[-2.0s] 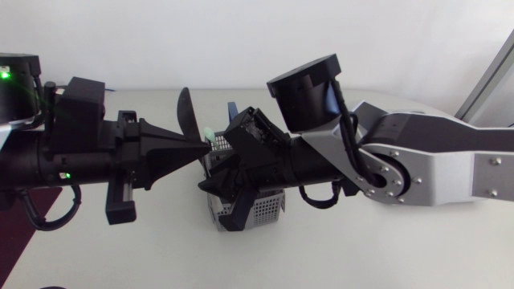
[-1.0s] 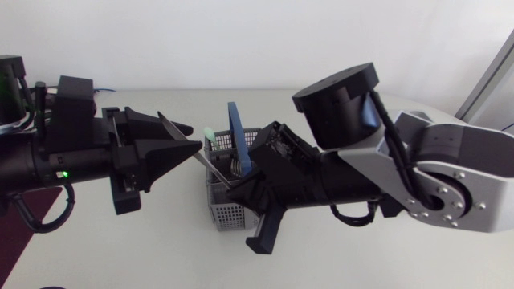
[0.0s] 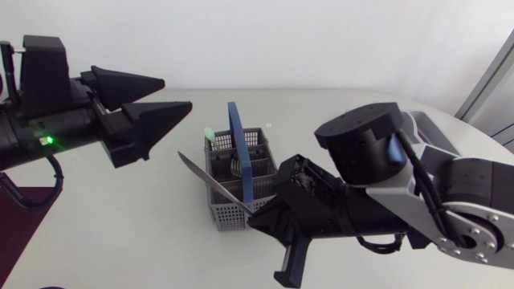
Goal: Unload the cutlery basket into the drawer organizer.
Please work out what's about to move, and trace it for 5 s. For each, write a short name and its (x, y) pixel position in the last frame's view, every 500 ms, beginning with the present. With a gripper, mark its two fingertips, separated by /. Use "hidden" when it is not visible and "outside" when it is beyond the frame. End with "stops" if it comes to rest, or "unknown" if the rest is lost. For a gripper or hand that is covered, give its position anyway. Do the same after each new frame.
metal table knife: (231, 197) (308, 148) (388, 119) (415, 118) (428, 123) (442, 128) (438, 134) (434, 136) (430, 138) (427, 140) hidden
robot's left gripper: (165, 82)/(194, 108) (132, 70)/(170, 85) (134, 91)/(172, 106) (136, 99)/(172, 116) (135, 102)/(171, 119) (137, 109)/(172, 126) (137, 109)/(172, 126) (137, 111)/(172, 130) (135, 118)/(170, 138) (154, 143)/(182, 164) (164, 146)/(190, 166)
robot's right gripper: (248, 224)/(249, 223) (309, 176)/(310, 175) (388, 136)/(389, 136) (425, 127)/(426, 127) (442, 127)/(443, 126) (440, 141)/(441, 140) (438, 151)/(439, 151) (437, 151)/(444, 150) (433, 140)/(459, 135) (400, 132)/(430, 122) (355, 153)/(382, 136)

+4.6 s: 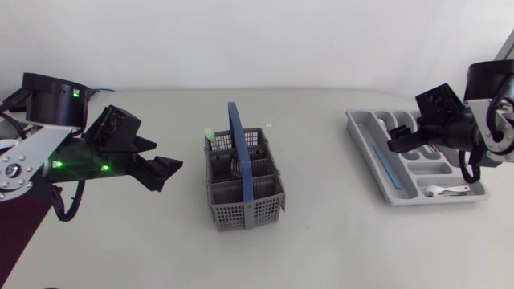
light green plastic spoon: (214, 144) (214, 144) (214, 144) (214, 144) (214, 145) (214, 147) (213, 153) (211, 170) (209, 187) (208, 193) (208, 193)
metal fork: (241, 170) (241, 170) (241, 170) (241, 170) (243, 170) (250, 171) (257, 170) (262, 167) (268, 163) stops
robot's left gripper: (156, 145)/(183, 166) (167, 146)/(192, 165) (195, 144)/(214, 175) (181, 145)/(198, 170) (189, 125)/(206, 136) (203, 124)/(216, 132) (196, 143)/(206, 154) (195, 164)/(203, 180) (187, 171)/(195, 191) (175, 157)/(183, 195) (190, 156)/(184, 198)
robot's right gripper: (387, 135)/(417, 124) (343, 163)/(368, 144) (309, 189)/(330, 164) (282, 217)/(290, 202) (272, 225)/(272, 224) (268, 220)/(268, 220) (286, 198)/(286, 198) (305, 179)/(305, 179) (304, 169)/(304, 169) (313, 181)/(327, 165) (304, 194)/(320, 171)

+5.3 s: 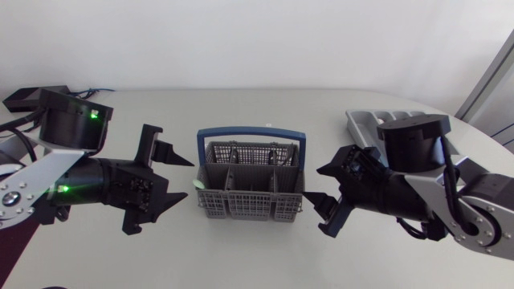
light green plastic spoon: (208, 193) (208, 193) (208, 193) (208, 193) (209, 194) (208, 193) (209, 173) (206, 157) (226, 163) (266, 177) (286, 181)
robot's left gripper: (193, 163)/(185, 194) (199, 167)/(192, 185) (201, 174)/(194, 188) (203, 173)/(195, 186) (205, 175)/(197, 188) (204, 173)/(196, 186) (208, 156)/(199, 171) (190, 131)/(183, 150) (197, 147)/(197, 147) (242, 174)/(242, 175) (260, 169)/(260, 169)
robot's right gripper: (302, 196)/(318, 173) (302, 198)/(319, 175) (304, 200)/(320, 177) (305, 201)/(320, 178) (306, 203)/(322, 181) (306, 204)/(322, 181) (307, 205)/(323, 181) (310, 203)/(327, 178) (309, 204)/(328, 176) (299, 214)/(320, 180) (276, 202)/(294, 175)

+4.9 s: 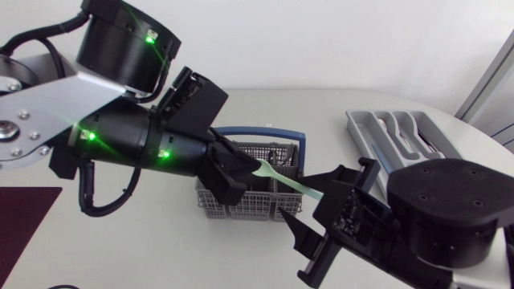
light green plastic spoon: (286, 181) (284, 184) (286, 184) (313, 183) (340, 182) (382, 184) (416, 186) (443, 180) (457, 176) (452, 182) (448, 190)
robot's left gripper: (259, 168)/(260, 168) (256, 170)/(257, 170) (257, 172)/(257, 172) (261, 151)/(261, 152) (242, 94)/(242, 94) (239, 114)/(266, 139) (251, 143)/(274, 173) (255, 150)/(277, 180) (261, 153)/(282, 185) stops
robot's right gripper: (279, 210)/(297, 181) (270, 186)/(279, 172) (271, 182)/(272, 179) (272, 182)/(273, 180) (311, 186)/(312, 184) (379, 175)/(380, 173) (400, 190)/(401, 188) (431, 180)/(431, 178) (447, 182)/(447, 180) (444, 185)/(443, 183) (441, 193)/(439, 183)

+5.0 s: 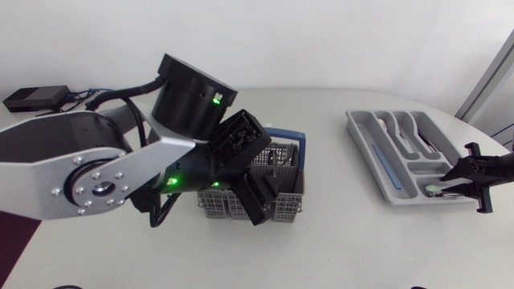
metal fork: (270, 162) hidden hidden hidden hidden hidden hidden (272, 143) (276, 159) (287, 160) (283, 166)
robot's left gripper: (261, 152)/(283, 184) (271, 148)/(294, 179) (283, 153)/(299, 173) (281, 151)/(294, 165) (283, 146)/(296, 159) (282, 147)/(295, 160) (293, 143)/(293, 143) (285, 129)/(285, 129) (287, 146)/(287, 146) (295, 144)/(295, 144) (289, 143)/(289, 143)
robot's right gripper: (441, 193)/(439, 183) (441, 186)/(443, 163) (408, 209)/(413, 184) (385, 232)/(391, 203) (360, 235)/(367, 205) (354, 238)/(362, 207) (350, 233)/(358, 202) (333, 208)/(344, 175) (298, 203)/(306, 166) (278, 198)/(281, 178) (277, 190)/(277, 188)

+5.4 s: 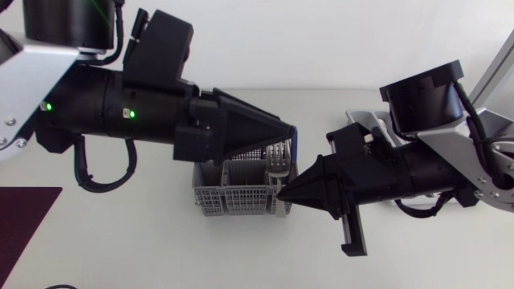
metal fork: (279, 177) (320, 170) (386, 127) (392, 127) (399, 128) (405, 128) (405, 133) (406, 137) (406, 137) hidden hidden
robot's left gripper: (281, 122)/(298, 135) (246, 67)/(278, 74) (195, 79)/(230, 92) (175, 93)/(208, 106) (171, 103)/(204, 116) (162, 103)/(196, 117) (155, 99)/(190, 115) (130, 121)/(164, 135) (150, 156)/(179, 174) (168, 164)/(195, 184) (168, 159)/(195, 178)
robot's right gripper: (276, 199)/(276, 199) (319, 191)/(319, 191) (386, 143)/(386, 143) (408, 123)/(408, 123) (419, 128)/(419, 128) (413, 139)/(413, 139) (406, 142)/(420, 138) (393, 115)/(415, 109) (334, 156)/(351, 144) (303, 172)/(319, 156) (298, 179)/(314, 162)

